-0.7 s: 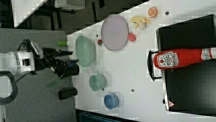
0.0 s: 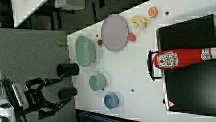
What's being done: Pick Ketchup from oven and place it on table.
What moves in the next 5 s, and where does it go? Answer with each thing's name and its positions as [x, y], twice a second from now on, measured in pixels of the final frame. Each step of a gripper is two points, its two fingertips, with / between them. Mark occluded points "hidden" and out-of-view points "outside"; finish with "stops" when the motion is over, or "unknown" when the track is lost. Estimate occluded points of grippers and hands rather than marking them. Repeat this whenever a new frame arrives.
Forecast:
red ketchup bottle: [183, 58] [183, 58] [183, 58] [183, 57] [183, 55] [183, 54] [171, 51] [124, 47] [70, 48] [90, 57] [114, 60]
black robot gripper: [62, 80]/[72, 98] [101, 69]/[108, 89] [139, 58]/[144, 81] [162, 51]/[165, 75] [164, 50]/[167, 72] [167, 50]/[168, 69] [157, 48]/[159, 65] [114, 47]/[119, 64] [66, 52]/[74, 64] [87, 60]/[92, 69] [110, 64]/[114, 72]

